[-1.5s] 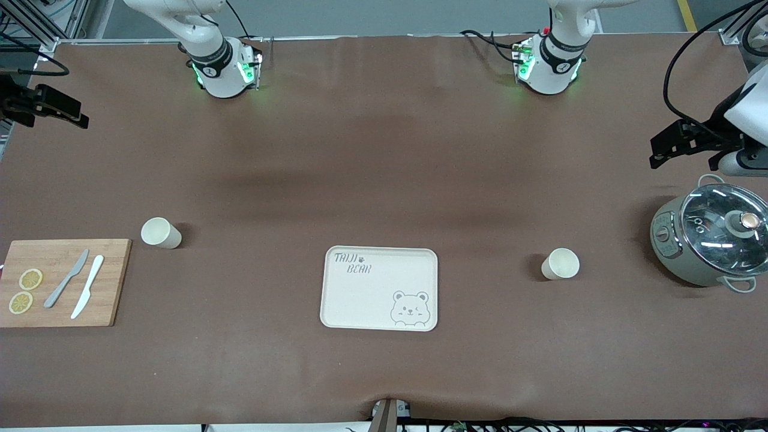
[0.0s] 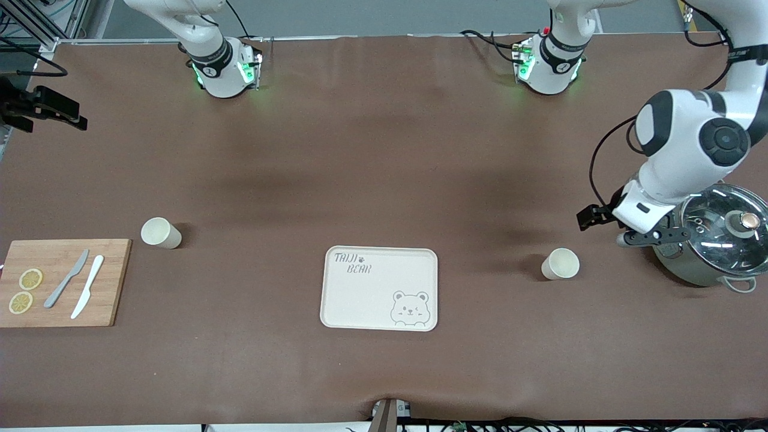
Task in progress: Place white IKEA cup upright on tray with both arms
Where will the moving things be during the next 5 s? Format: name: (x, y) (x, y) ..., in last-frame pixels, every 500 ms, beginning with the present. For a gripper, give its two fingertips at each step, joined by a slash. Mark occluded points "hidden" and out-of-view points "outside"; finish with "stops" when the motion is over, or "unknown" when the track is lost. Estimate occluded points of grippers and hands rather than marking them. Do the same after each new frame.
white cup: (161, 233) (161, 233) (161, 233) (161, 233) (161, 233) (161, 233) (162, 233) (161, 232) (173, 237) (222, 249) (268, 264)
white cup: (560, 264) (560, 264) (560, 264) (560, 264) (558, 265) (541, 266) (491, 265) (431, 267) (420, 272) stops
robot's left gripper: (583, 228)/(619, 225) (568, 235)/(599, 233) (566, 255)/(593, 253) (573, 267)/(589, 265) (573, 265)/(577, 264) (560, 269)/(561, 269) (504, 265)/(506, 265) (436, 266)/(437, 266) (432, 271)/(433, 271) (423, 279)/(443, 274) (461, 283)/(498, 271)
robot's right gripper: (35, 128)/(85, 125) (26, 146)/(78, 140) (42, 183)/(90, 178) (75, 215)/(115, 213) (114, 224)/(143, 224) (132, 230)/(151, 230) (148, 231)/(155, 232) (149, 230)/(150, 230) (153, 239)/(154, 239) (209, 245)/(210, 246) (260, 258)/(261, 259)

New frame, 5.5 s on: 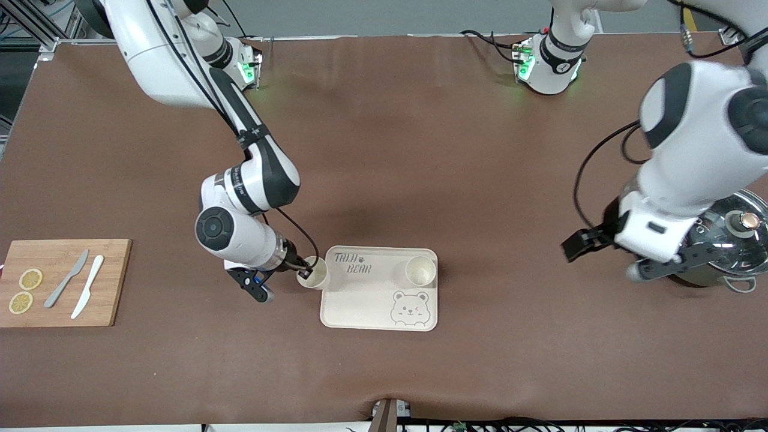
white cup: (313, 274) (336, 264) (343, 262) stops
robot's left gripper: (569, 258)/(610, 246) (659, 225)/(704, 212) (683, 198)/(730, 183) (691, 165)/(742, 152) (682, 158)/(732, 147) (670, 154)/(721, 144) (650, 137)/(701, 130) (656, 140)/(707, 134) (657, 143)/(708, 138) (653, 148)/(705, 143) (651, 146)/(702, 141)
robot's right gripper: (305, 265)/(306, 266) (328, 258)/(329, 259) (329, 254)/(338, 260) (311, 246)/(336, 266) (260, 242)/(287, 267) (159, 226)/(193, 246) (91, 203)/(133, 216) (43, 173)/(92, 176) (18, 139)/(72, 140) (31, 131)/(84, 132) (33, 128)/(85, 127)

